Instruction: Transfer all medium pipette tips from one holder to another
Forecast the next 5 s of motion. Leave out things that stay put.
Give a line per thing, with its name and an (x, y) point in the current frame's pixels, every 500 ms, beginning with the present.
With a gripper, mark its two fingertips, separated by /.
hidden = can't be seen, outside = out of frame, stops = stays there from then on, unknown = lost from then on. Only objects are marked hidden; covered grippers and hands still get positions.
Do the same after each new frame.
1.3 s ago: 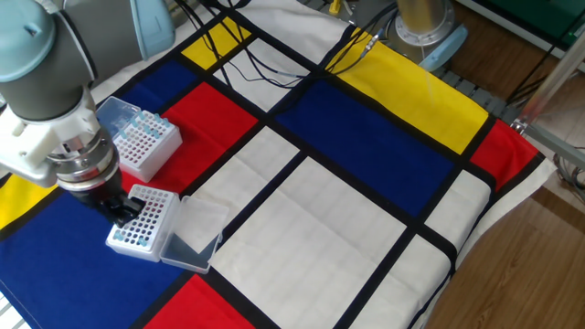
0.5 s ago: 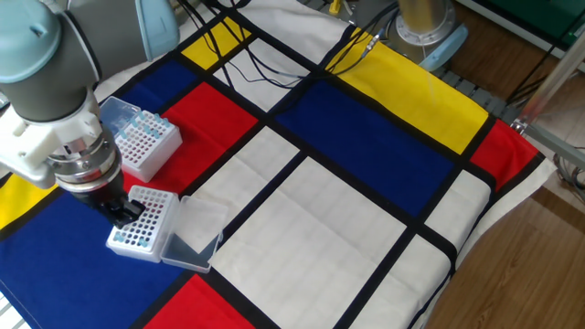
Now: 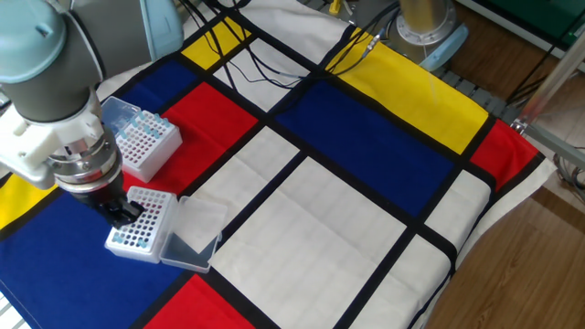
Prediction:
light blue pipette tip: (122, 229) (116, 218) (110, 206) (104, 195) (101, 174) (101, 153) (103, 141) (107, 137) (110, 136) (111, 141) (112, 145)
black robot gripper: (117, 228)/(122, 225) (111, 215)/(116, 212) (105, 202)/(110, 199) (100, 189)/(104, 186) (96, 167)/(100, 164) (95, 147)/(100, 144) (97, 136)/(101, 133) (101, 132)/(106, 129) (104, 132)/(108, 129) (105, 136)/(109, 133) (105, 140)/(110, 137)

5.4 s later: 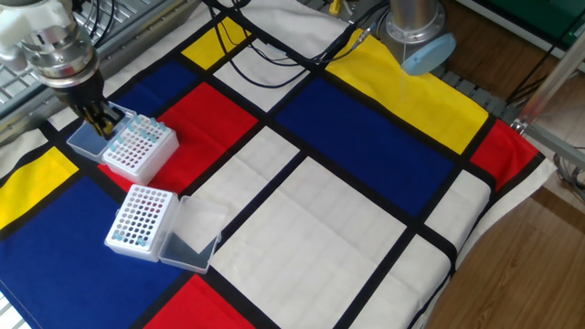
black robot gripper: (105, 140)/(113, 133) (105, 155)/(113, 149) (107, 175)/(115, 169) (111, 209)/(119, 203) (110, 235)/(118, 229) (109, 249)/(117, 242) (112, 250)/(121, 243) (116, 247)/(124, 240) (117, 243)/(125, 237) stops

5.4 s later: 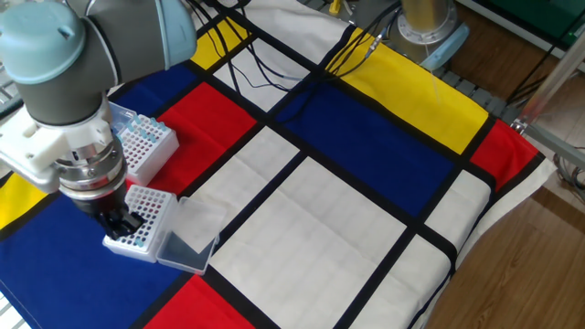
light blue pipette tip: (118, 239) (117, 232) (116, 221) (114, 203) (113, 181) (112, 162) (113, 152) (114, 148) stops
black robot gripper: (113, 239)/(118, 236) (111, 229)/(116, 226) (110, 218)/(115, 215) (109, 198)/(113, 196) (108, 175)/(112, 173) (106, 157)/(111, 154) (106, 147)/(111, 144) (108, 143)/(112, 140) (108, 141)/(113, 138) (107, 146)/(111, 143) (110, 143)/(115, 140)

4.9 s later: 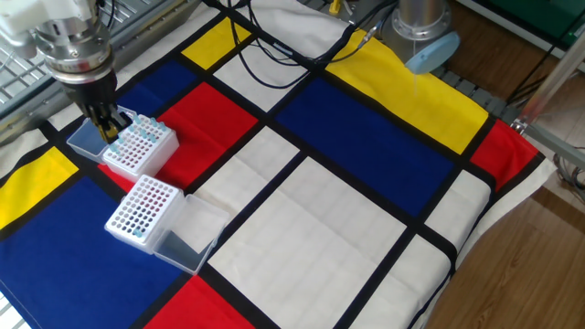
light blue pipette tip: (116, 148) (120, 144) (123, 143) (126, 141) (129, 138) (130, 139) (130, 139) (133, 134) stops
black robot gripper: (110, 143)/(114, 141) (113, 139)/(118, 137) (117, 138)/(121, 135) (121, 135)/(125, 133) (123, 133)/(128, 130) (123, 134)/(128, 132) (123, 134)/(128, 132) (127, 128)/(132, 125) (126, 125)/(133, 120) (123, 124)/(132, 118) (125, 137)/(133, 131)

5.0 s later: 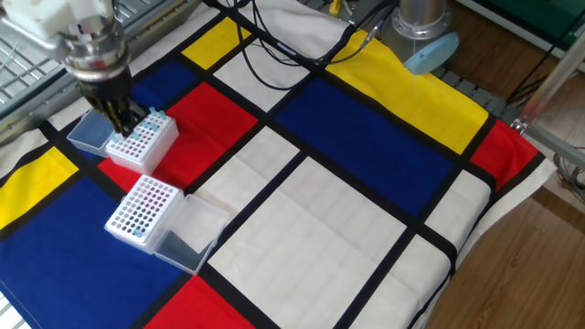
black robot gripper: (125, 137)/(133, 131) (130, 164)/(138, 158) (131, 170)/(139, 163) (131, 175)/(140, 169) (132, 177)/(140, 171) (133, 191)/(141, 185) (136, 213)/(145, 206) (137, 235)/(145, 228) (134, 247)/(142, 241) stops

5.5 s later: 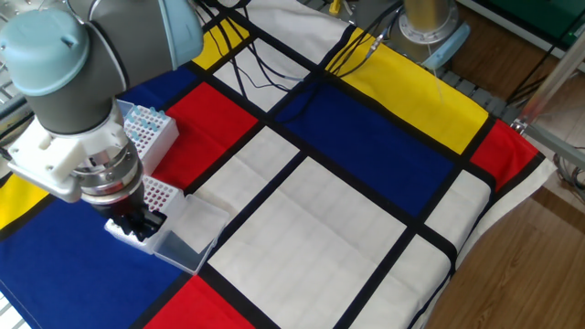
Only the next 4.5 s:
light blue pipette tip: hidden hidden hidden (139, 241) (132, 236) (121, 226) (113, 206) (108, 182) (113, 163) (122, 150)
black robot gripper: (139, 241)/(147, 235) (139, 238)/(147, 232) (138, 238)/(145, 233) (136, 240)/(141, 237) (127, 234)/(131, 231) (116, 221)/(120, 219) (107, 201)/(112, 198) (102, 176)/(107, 173) (107, 157)/(112, 155) (117, 145)/(121, 142)

